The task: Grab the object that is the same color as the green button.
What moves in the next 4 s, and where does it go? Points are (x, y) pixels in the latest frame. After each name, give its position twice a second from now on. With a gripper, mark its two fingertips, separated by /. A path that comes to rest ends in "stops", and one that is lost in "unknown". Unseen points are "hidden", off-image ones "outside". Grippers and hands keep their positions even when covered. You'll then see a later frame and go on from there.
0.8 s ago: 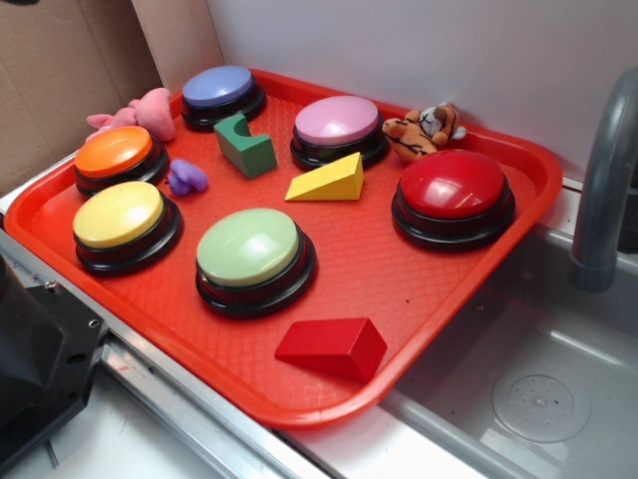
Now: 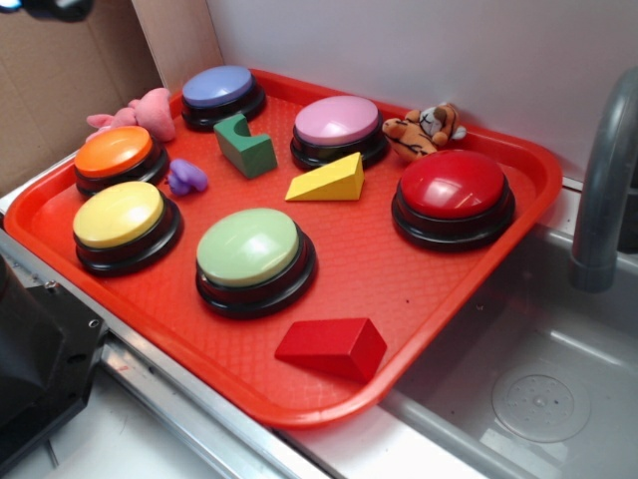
green arch block: (245, 147) (245, 147) (245, 147) (245, 147) (245, 147) (246, 146) (240, 145) (234, 139) (233, 101)
robot's right gripper: (29, 16)/(81, 20) (107, 62)/(169, 54) (162, 99)/(225, 86) (200, 110)/(262, 97) (214, 133)/(274, 122) (217, 144)/(276, 133) (215, 153)/(254, 146) (216, 153)/(243, 149) (221, 103)/(250, 102)

